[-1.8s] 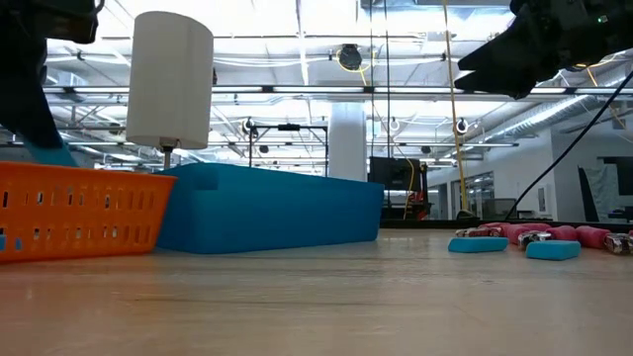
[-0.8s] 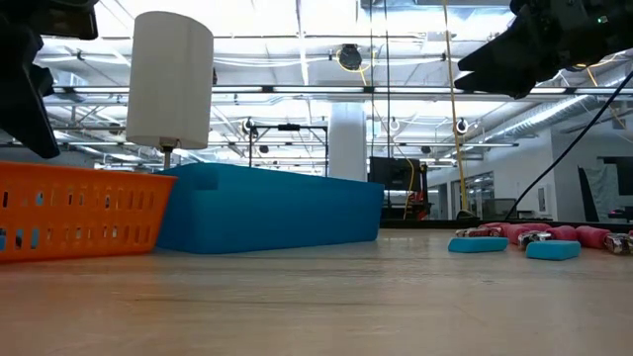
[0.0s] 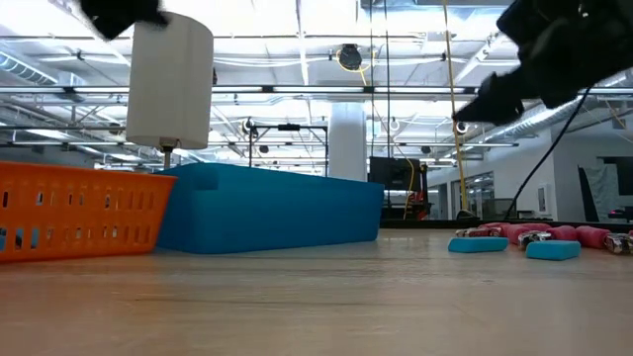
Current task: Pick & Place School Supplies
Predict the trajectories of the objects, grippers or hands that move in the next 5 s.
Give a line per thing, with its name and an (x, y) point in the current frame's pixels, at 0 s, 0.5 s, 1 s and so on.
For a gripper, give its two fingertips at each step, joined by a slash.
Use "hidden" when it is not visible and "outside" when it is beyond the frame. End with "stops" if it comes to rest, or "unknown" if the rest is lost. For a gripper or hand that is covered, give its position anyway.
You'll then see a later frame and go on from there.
teal eraser: (22, 235) (32, 236) (32, 236) (32, 236) (46, 238) (61, 239) stops
teal eraser: (553, 250) (553, 250) (559, 250) (563, 250) (561, 250) (558, 250) (553, 250) (531, 236) (473, 194) (434, 156) (418, 127)
robot's left gripper: (166, 29)/(157, 10) (257, 35)/(261, 23) (275, 76)/(281, 66) (278, 82)/(283, 73) (278, 82)/(284, 72) (279, 81)/(284, 72) (279, 81)/(284, 72) (279, 81)/(284, 72) (283, 77)/(289, 65) (308, 135)/(330, 112) (341, 96)/(363, 54)
robot's right gripper: (481, 95)/(456, 113) (564, 200)/(509, 204) (616, 250)/(548, 244) (618, 244)/(554, 240) (586, 250)/(540, 244) (578, 251)/(547, 246) (573, 250)/(552, 247) (562, 243)/(547, 240) (493, 199)/(481, 196) (431, 143)/(426, 138) (412, 100)/(412, 95)

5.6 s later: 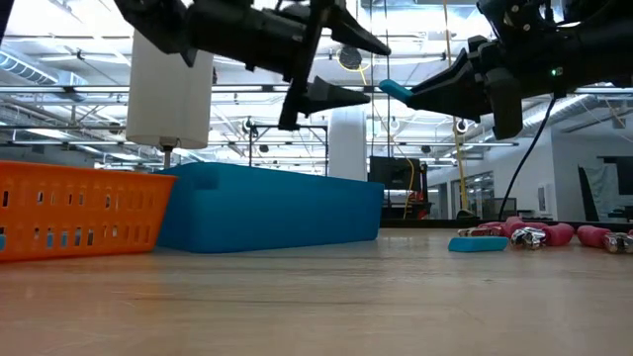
teal eraser: (400, 93) (400, 93) (400, 94) (400, 94) (399, 95) (397, 94) (393, 84) (333, 60) (252, 40) (154, 77) (47, 150)
robot's left gripper: (370, 98)/(390, 54) (391, 95)/(411, 50) (407, 101)/(430, 60) (406, 101)/(426, 69) (408, 99)/(416, 86) (409, 97)/(413, 91) (405, 83)/(408, 77) (353, 43)/(356, 39) (255, 40)/(257, 37) (162, 86)/(162, 82) (63, 155)/(63, 148)
robot's right gripper: (410, 101)/(411, 96) (410, 101)/(411, 96) (411, 103)/(411, 97) (411, 103)/(411, 97) (411, 104)/(411, 99) (411, 104)/(412, 100) (425, 78)/(430, 86) (456, 68)/(456, 81) (466, 70)/(465, 85) stops

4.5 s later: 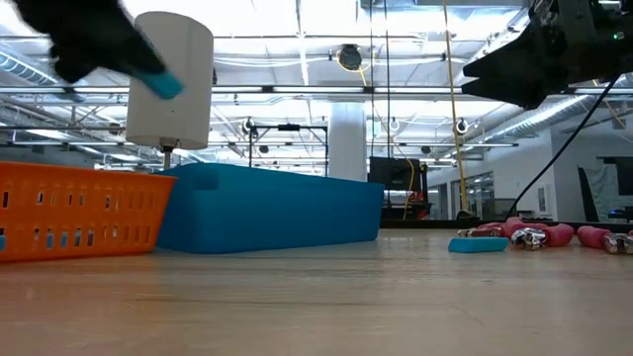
teal eraser: (154, 77) (47, 150) (26, 185) (42, 235) stops
teal eraser: (478, 244) (478, 244) (478, 244) (478, 244) (478, 244) (478, 244) (478, 244) (475, 244) (438, 199) (407, 144) (384, 107)
robot's left gripper: (162, 86)/(162, 82) (63, 155)/(63, 148) (37, 169)/(36, 160) (60, 164)/(59, 142) (151, 44)/outside (208, 28)/outside (215, 48)/(217, 13) (215, 49)/(216, 14) (214, 50)/(217, 13) (252, 85)/(266, 50) (316, 104)/(329, 68)
robot's right gripper: (466, 69)/(465, 84) (466, 70)/(465, 85) (466, 71)/(465, 85) (471, 80)/(464, 94) (492, 176)/(470, 180) (510, 238)/(476, 234) (509, 253)/(485, 248) (504, 253)/(491, 250) (457, 199)/(448, 196) (406, 128)/(404, 124) (391, 109)/(390, 105)

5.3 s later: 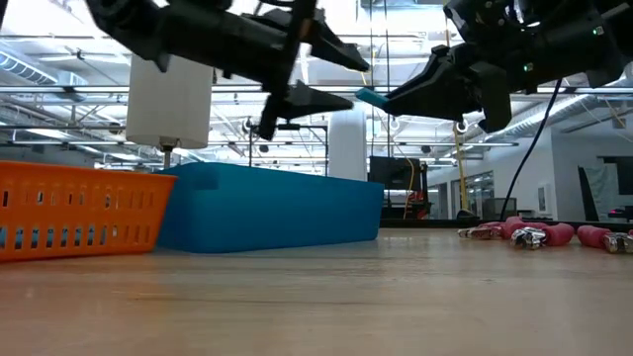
teal eraser: (376, 100) (376, 102) (376, 105) (374, 106) (369, 68) (274, 55) (152, 76) (78, 133) (56, 199) (57, 234) (57, 234)
robot's left gripper: (353, 103)/(369, 67) (376, 114)/(395, 81) (378, 112)/(388, 96) (380, 110)/(384, 103) (374, 62)/(377, 56) (309, 27)/(309, 20) (141, 75)/(139, 68) (74, 134)/(73, 127) (68, 146)/(65, 130) (128, 68)/(120, 34) (195, 6)/outside
robot's right gripper: (389, 107)/(387, 103) (390, 111)/(388, 107) (390, 111)/(389, 107) (390, 112)/(389, 108) (416, 94)/(415, 100) (450, 92)/(448, 101) stops

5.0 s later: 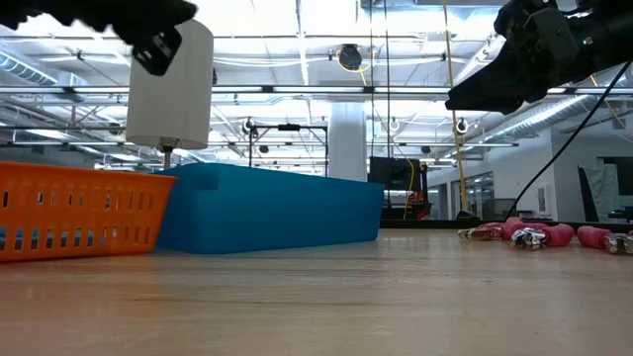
pink-handled hole punch: (614, 240) (614, 240) (614, 240) (613, 240) (612, 240) (596, 230) (519, 184) (442, 137) (361, 107) (285, 136) hidden
pink-handled hole punch: (536, 235) (536, 235) (536, 235) (536, 235) (536, 235) (535, 235) (531, 235) (526, 235) stops
robot's left gripper: (189, 3)/outside (189, 59)/(180, 46) (165, 87)/(157, 77) (154, 88)/(146, 79) (152, 101)/(144, 93) stops
robot's right gripper: (452, 93)/(449, 101) (453, 96)/(450, 104) (453, 97)/(451, 105) (553, 163)/(528, 172) outside/(626, 214) outside/(630, 244) (619, 232)/(615, 233) (497, 133)/(494, 136) (368, 100)/(367, 103) (294, 157)/(294, 159) (293, 193)/(292, 194)

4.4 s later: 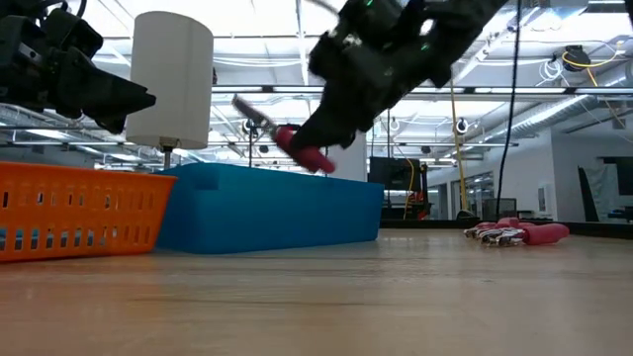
pink-handled hole punch: (522, 235) (522, 235) (522, 235) (522, 235) (522, 235) (523, 234) (520, 234) (495, 207) (439, 146) (383, 109) (327, 116)
robot's right gripper: (301, 142)/(301, 144) (293, 194)/(293, 194) (288, 178)/(288, 182) (377, 104)/(372, 114) (498, 157)/(489, 163) (569, 236)/(553, 235) (555, 236)/(548, 235) (539, 228)/(537, 228) (456, 120)/(453, 123) (407, 115)/(405, 116) (347, 122)/(346, 122)

